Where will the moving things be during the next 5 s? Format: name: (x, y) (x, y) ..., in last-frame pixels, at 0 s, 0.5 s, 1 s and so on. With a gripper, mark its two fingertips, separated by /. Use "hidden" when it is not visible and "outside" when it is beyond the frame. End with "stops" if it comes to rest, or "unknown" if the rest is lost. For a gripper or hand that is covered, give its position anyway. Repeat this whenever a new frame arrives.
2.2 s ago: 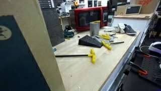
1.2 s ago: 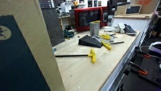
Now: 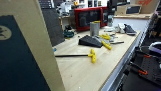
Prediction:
gripper: (109, 15)/(112, 15) (109, 15)/(112, 15) (109, 16)/(112, 16) (108, 15)/(111, 15) (105, 13)/(108, 12) (100, 13)/(102, 13) (96, 14)/(98, 14) (95, 17)/(97, 17) (94, 21)/(95, 21) (95, 21)/(96, 22) (95, 23)/(96, 23)

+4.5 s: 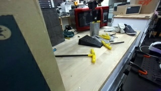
yellow T-handle hex key: (96, 25) (96, 25) (96, 21) (96, 14) (96, 10) (97, 14) (99, 20) (99, 26) (97, 30) (94, 34) (93, 34)
gripper: (95, 21)/(96, 22) (95, 23)/(96, 23) (95, 20)/(95, 20) (95, 11)/(95, 11) (95, 6)/(96, 6) (96, 11)/(97, 11) (98, 18)/(100, 18) (98, 25)/(99, 24) (95, 29)/(97, 29) (93, 33)/(94, 33) (93, 33)/(94, 33)

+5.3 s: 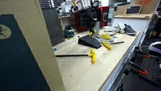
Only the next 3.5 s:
gripper: (92, 33)/(93, 33) (91, 34)/(92, 34) (87, 34)/(93, 35) (87, 26)/(95, 27) (92, 20)/(97, 20) (95, 15)/(96, 16) (98, 7)/(95, 7) (101, 4)/(95, 3)

